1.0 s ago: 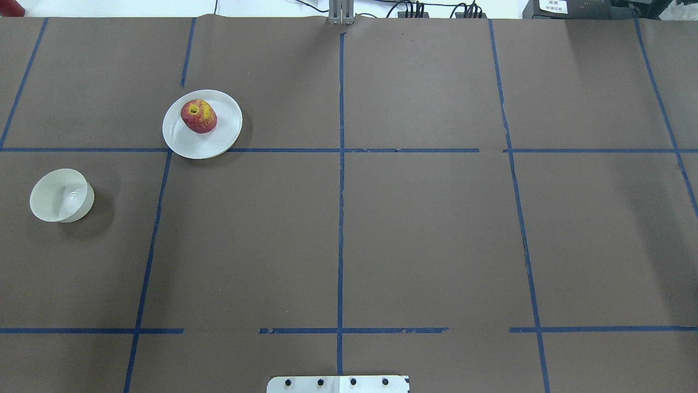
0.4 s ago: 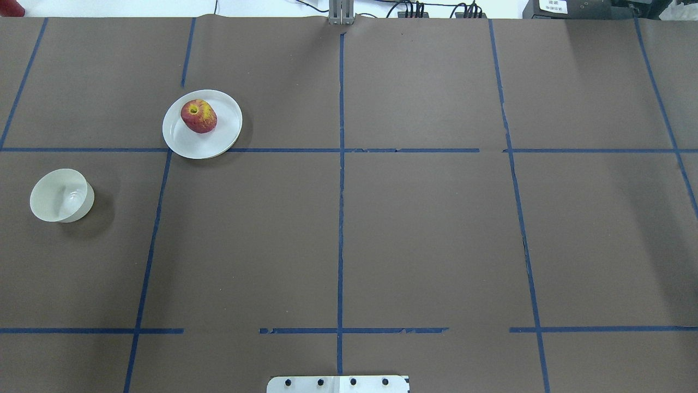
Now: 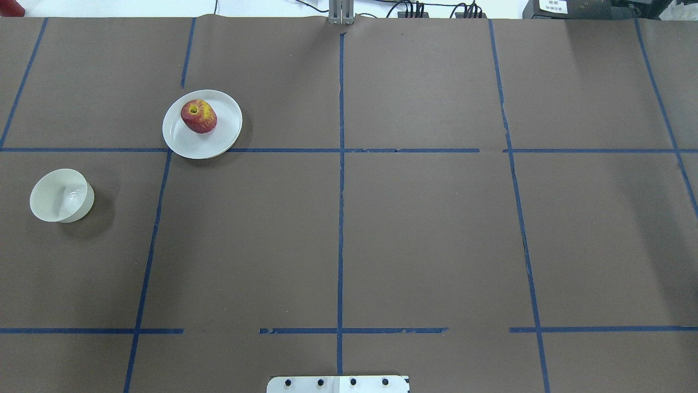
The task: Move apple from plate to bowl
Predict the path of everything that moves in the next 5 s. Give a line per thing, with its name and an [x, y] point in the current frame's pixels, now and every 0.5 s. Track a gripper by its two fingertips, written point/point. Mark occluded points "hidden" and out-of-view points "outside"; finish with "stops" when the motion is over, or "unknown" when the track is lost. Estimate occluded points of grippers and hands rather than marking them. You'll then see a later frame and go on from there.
red and yellow apple: [199, 116] [199, 116] [199, 116] [199, 116] [199, 116] [199, 116] [199, 116] [198, 115] [194, 107] [146, 92] [62, 146]
robot's left gripper: outside outside/[6, 136] [88, 135]/[133, 134] [160, 115]/[200, 111] [177, 106]/[214, 101] [174, 109]/[211, 104] [178, 116]/[214, 112] [186, 128]/[221, 124] [186, 119]/[212, 116] [143, 99]/[171, 94] [47, 160]/[78, 159]

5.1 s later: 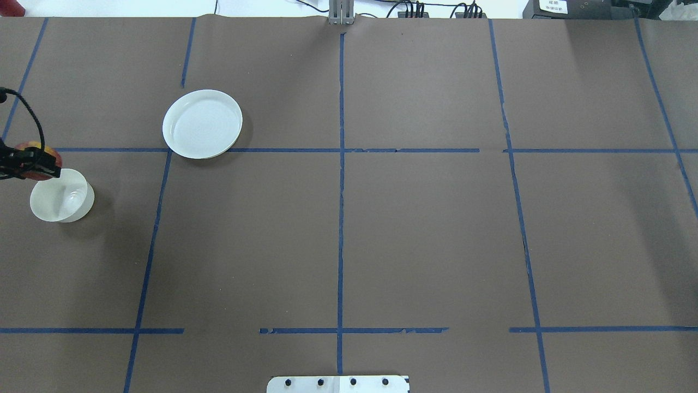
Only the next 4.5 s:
red and yellow apple: [38, 162] [45, 187] [50, 200] [53, 206] stops
robot's left gripper: [28, 175]/[58, 174] [33, 203]/[63, 201] [34, 204]/[72, 203] [33, 196]/[74, 197] outside/[19, 179] outside outside outside outside outside

